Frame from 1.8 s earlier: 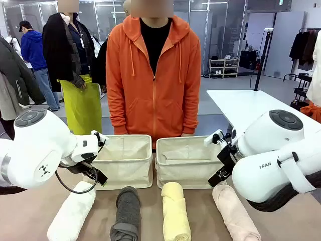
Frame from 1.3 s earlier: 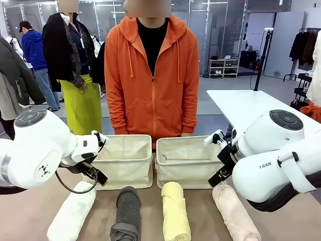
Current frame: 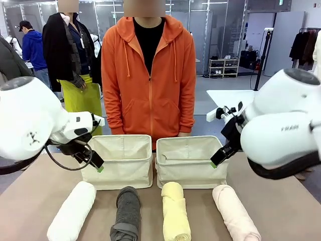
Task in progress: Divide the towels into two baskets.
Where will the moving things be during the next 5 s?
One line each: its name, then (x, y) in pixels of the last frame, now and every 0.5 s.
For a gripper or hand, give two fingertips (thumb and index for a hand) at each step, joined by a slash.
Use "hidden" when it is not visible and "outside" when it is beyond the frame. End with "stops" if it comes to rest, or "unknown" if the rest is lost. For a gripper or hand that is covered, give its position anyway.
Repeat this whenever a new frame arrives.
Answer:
hand on the left: outside outside outside outside outside outside (135, 143)/(132, 150) (130, 143)/(126, 150) (122, 144)/(118, 150) outside outside
hand on the right: (178, 143)/(181, 149) (178, 143)/(181, 149) (178, 143)/(181, 149) (179, 141)/(182, 147) (187, 125)/(193, 135) (191, 117)/(199, 130) (191, 119)/(198, 134) (191, 120)/(198, 134) (187, 122)/(194, 136) (185, 122)/(192, 136) (184, 122)/(191, 137)
robot's left gripper: (101, 169)/(84, 160) (79, 148)/(69, 154) (10, 133)/(15, 151) outside outside stops
robot's right gripper: (230, 154)/(213, 165) (238, 157)/(227, 153) (296, 153)/(297, 131) outside outside outside outside outside (307, 173)/(300, 152) (268, 180)/(253, 164) (247, 196)/(228, 185)

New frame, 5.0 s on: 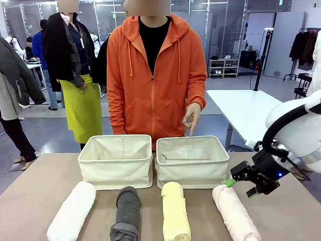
rolled pink towel: (236, 214) (236, 214) (236, 214) (236, 215) (238, 208) (240, 204) (241, 195) (232, 168) (202, 138) (196, 141) (191, 146)
robot's right gripper: (247, 196)/(228, 185) (242, 205)/(222, 197) (236, 211)/(218, 206) (229, 212)/(221, 211) (229, 202)/(221, 202) (228, 187)/(221, 188) (230, 192)/(222, 194) (220, 156)/(215, 161) (189, 138)/(190, 144) (184, 141)/(185, 147) (180, 141)/(183, 153)

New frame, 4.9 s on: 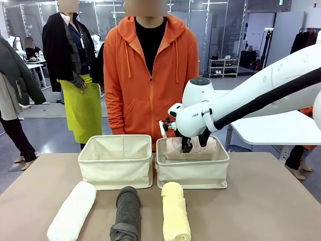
rolled pink towel: (191, 146) (189, 150) (187, 154) (186, 158) stops
hand on the right: outside outside outside outside outside (181, 144)/(184, 150) (181, 144)/(184, 150) (181, 144)/(184, 150) (183, 144)/(186, 150) (185, 144)/(188, 150) (188, 144)/(191, 150)
robot's right gripper: (180, 143)/(183, 153) (180, 139)/(183, 152) (181, 138)/(184, 153) (181, 138)/(184, 153) (181, 138)/(184, 153) (193, 127)/(195, 142) (228, 138)/(225, 147) (278, 149)/(279, 144) outside outside outside

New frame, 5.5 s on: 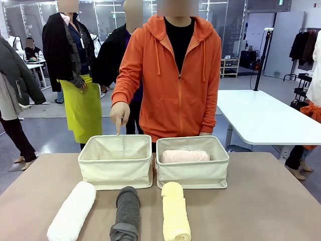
rolled white towel: (72, 212) (72, 212) (72, 212) (72, 212) (72, 212) (72, 212) (74, 213) (77, 213) (72, 210) (60, 203) (48, 195)
hand on the left: (124, 125)/(118, 135) (124, 125)/(119, 135) (121, 123)/(117, 134) (120, 124)/(115, 135) (119, 125)/(115, 137) (120, 127)/(115, 140) (120, 128)/(115, 141) (120, 129)/(115, 142) stops
hand on the right: (200, 143)/(202, 149) (204, 143)/(207, 149) outside outside (183, 145)/(186, 151) (185, 145)/(188, 151) stops
robot's left gripper: outside outside (5, 162)/outside (42, 174)/(23, 189) (72, 189)/(52, 200) (77, 198)/(55, 205) (84, 206)/(63, 213) (89, 214)/(76, 217) (88, 214)/(79, 217) (69, 194)/(62, 193) (55, 192)/(52, 189)

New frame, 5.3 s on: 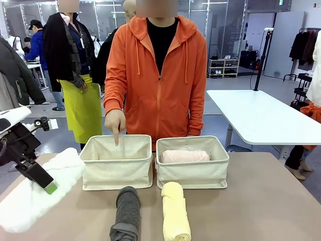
rolled white towel: (41, 191) (57, 173) (74, 154) (85, 143) (90, 143) (101, 136) (109, 137) (112, 143) (115, 149) (117, 155) (118, 158)
hand on the left: (121, 132)/(116, 145) (122, 131)/(117, 145) (122, 131)/(117, 144) (123, 130)/(118, 143) (123, 129)/(118, 142) (125, 127)/(120, 139) (128, 131)/(123, 141) (134, 138)/(129, 146) (140, 140)/(135, 147) (146, 142)/(141, 149) (147, 143)/(143, 150)
robot's left gripper: (56, 194)/(53, 191) (60, 174)/(59, 169) (79, 158)/(79, 152) (96, 148)/(97, 142) (97, 149)/(98, 143) (108, 139)/(110, 133) (114, 142)/(116, 137) (117, 150)/(119, 145) (115, 156)/(119, 144) stops

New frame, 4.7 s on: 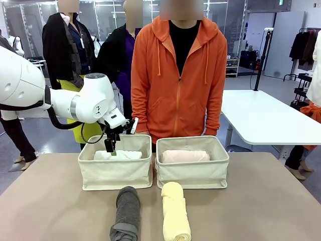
hand on the left: (148, 143)/(144, 150) (147, 143)/(143, 150) (146, 143)/(142, 150) (144, 143)/(140, 150) (143, 143)/(139, 150) (143, 143)/(139, 150) (135, 134)/(131, 142) (122, 120)/(117, 128) (120, 123)/(114, 133) (117, 126)/(112, 137) (115, 128)/(110, 141)
hand on the right: outside outside outside outside outside outside outside (205, 144)/(208, 150) (196, 144)/(199, 150) (187, 144)/(190, 150) (180, 144)/(183, 150)
robot's left gripper: (115, 154)/(119, 140) (116, 155)/(121, 142) (116, 155)/(121, 142) (107, 146)/(109, 135) (73, 139)/(78, 136) (1, 161)/(14, 162) outside outside outside (23, 166)/(30, 174) (82, 164)/(72, 172)

